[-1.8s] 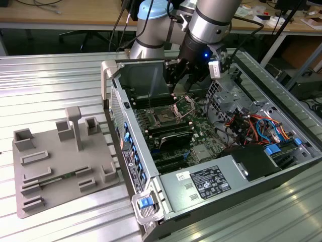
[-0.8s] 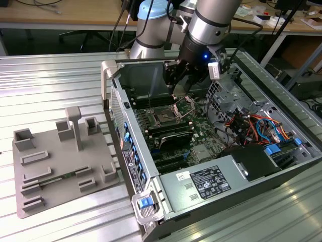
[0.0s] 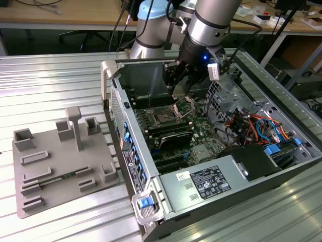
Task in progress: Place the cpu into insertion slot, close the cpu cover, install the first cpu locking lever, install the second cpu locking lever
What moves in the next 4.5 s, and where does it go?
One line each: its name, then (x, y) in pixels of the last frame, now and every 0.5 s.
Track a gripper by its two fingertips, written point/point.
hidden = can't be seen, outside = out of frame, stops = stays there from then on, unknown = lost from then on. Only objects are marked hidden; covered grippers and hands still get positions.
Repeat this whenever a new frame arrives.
square silver CPU: (179, 91) (179, 92) (178, 92) (178, 92) (178, 92) (177, 93) (175, 94) (174, 96) (173, 97) (172, 99)
gripper: (185, 90)/(171, 92) (185, 90)/(171, 92) (185, 91)/(171, 92) (185, 91)/(171, 93) (185, 91)/(171, 93) (184, 91)/(171, 93) (180, 93)/(167, 95) (180, 95)/(167, 97) (179, 96)/(166, 98) (178, 98)/(165, 100)

